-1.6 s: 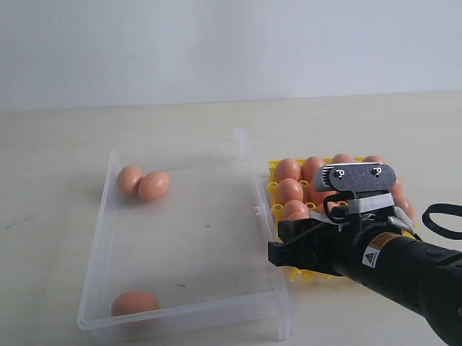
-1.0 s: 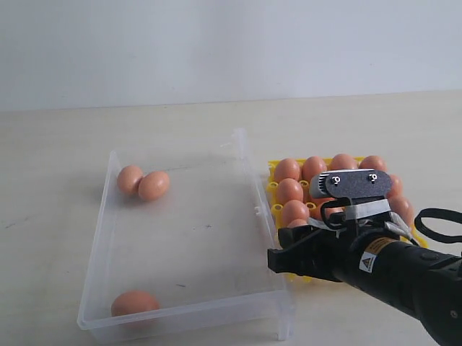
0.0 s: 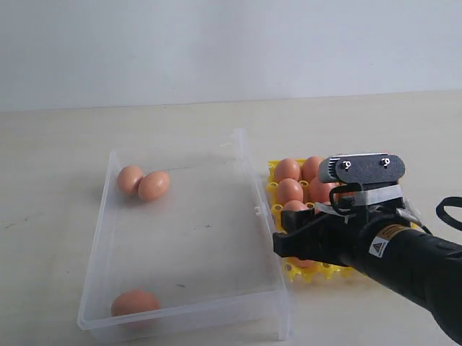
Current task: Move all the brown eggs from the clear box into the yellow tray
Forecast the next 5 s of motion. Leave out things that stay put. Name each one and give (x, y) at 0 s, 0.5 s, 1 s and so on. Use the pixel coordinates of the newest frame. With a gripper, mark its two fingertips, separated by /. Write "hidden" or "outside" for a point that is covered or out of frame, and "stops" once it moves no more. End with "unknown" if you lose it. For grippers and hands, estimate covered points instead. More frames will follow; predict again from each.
brown egg: (154, 185) hidden hidden (154, 185) (154, 185) (154, 185) (153, 186) (151, 188) (148, 191) (145, 192) (145, 195)
robot's right gripper: (282, 219)/(322, 214) (227, 185)/(251, 178) (139, 199)/(175, 183) (126, 162)/(160, 174) (132, 163)/(164, 177) (144, 160)/(176, 173) (147, 166)/(177, 180) (144, 168)/(173, 182) (128, 173)/(159, 186) (127, 185)/(160, 192) (129, 185)/(162, 191)

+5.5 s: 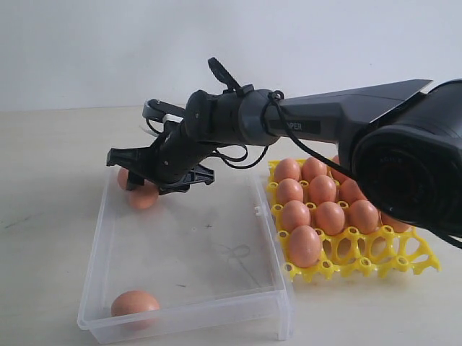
brown egg: (144, 194) (180, 179) (238, 170) (330, 169) (376, 202) (348, 213) hidden hidden hidden (341, 245) (341, 245)
robot's right gripper: (130, 183)/(160, 189) (136, 166)/(167, 165) (210, 163)/(243, 147) (300, 162)/(337, 154) (354, 197)/(394, 188) (321, 213)/(357, 202) (320, 225)/(355, 213) (322, 231)/(356, 218) (320, 231)/(355, 218) (315, 230)/(360, 215) (264, 189)/(270, 187)

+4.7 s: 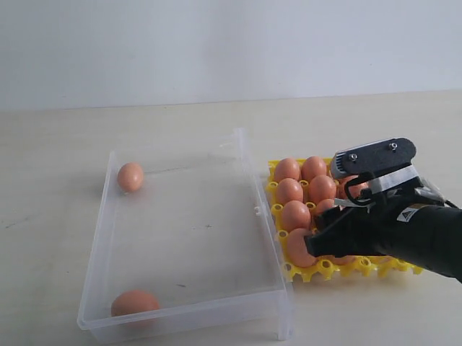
brown egg: (135, 309) (135, 309) (135, 309) (135, 309) (135, 310) (130, 308) (125, 300) (128, 291) (125, 295) (139, 245) (183, 194)
brown egg: (131, 177) hidden hidden hidden hidden hidden (144, 175) hidden hidden hidden (142, 175)
robot's right gripper: (317, 223)/(358, 210) (206, 198)/(229, 183) (137, 287)/(159, 252) (129, 292)/(158, 251) (117, 315)/(145, 269) (99, 326)/(127, 278) (90, 300)/(116, 253) (99, 315)/(124, 271) (104, 319)/(123, 285) (85, 279)/(106, 245) (169, 213)/(196, 186)

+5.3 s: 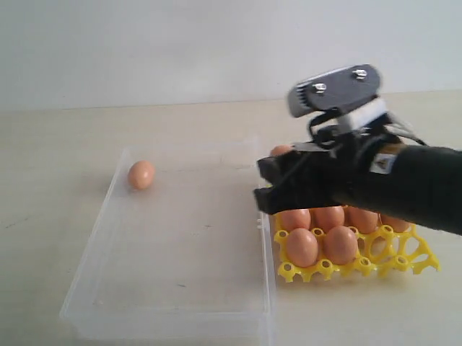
brown egg: (284, 164) (391, 195) hidden hidden hidden hidden (375, 244) stops
robot's right gripper: (263, 165)/(297, 151) (369, 192)/(409, 191) (362, 218)/(399, 221) (352, 221)/(388, 222) (350, 226)/(386, 226) (349, 226)/(385, 226) (345, 224)/(389, 223) (336, 194)/(378, 192) (332, 170)/(374, 168) (317, 145)/(353, 144) (304, 135)/(304, 135)

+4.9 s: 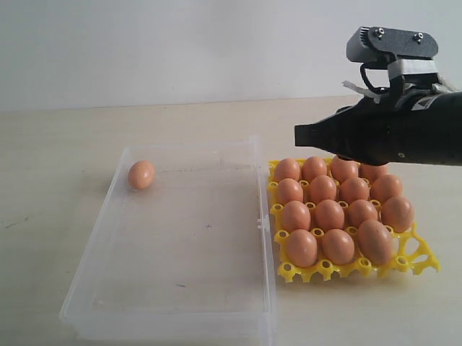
brown egg: (142, 175) (142, 175) (142, 175) (142, 175) (142, 175) (142, 175) (142, 175) (141, 175) (140, 175) (142, 146) (177, 130)
robot's right gripper: (316, 134)/(317, 134) (235, 150)/(235, 150) (129, 150)/(164, 154) (131, 154)/(162, 162) (126, 150)/(156, 158) (132, 166)/(161, 173) (132, 160)/(161, 168) (128, 163)/(157, 172) (129, 163)/(155, 170) (129, 134)/(157, 138) (162, 117)/(192, 116)

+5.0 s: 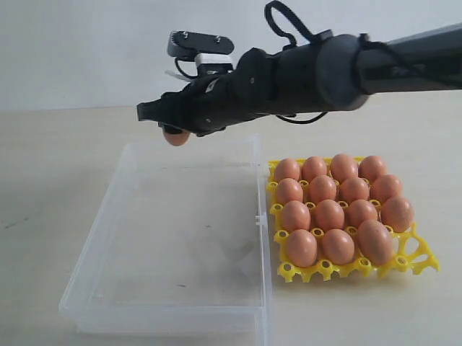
brown egg: (177, 130) (354, 128) hidden hidden hidden hidden hidden hidden hidden (412, 242) (413, 241)
robot's right gripper: (162, 117)/(192, 116) (331, 125)/(372, 121) (411, 182)/(456, 185) (405, 203)/(447, 207) (396, 216)/(436, 219) (391, 220)/(430, 221) (392, 219)/(432, 219) (392, 220)/(431, 219) (390, 222)/(431, 222) (388, 215)/(437, 215) outside

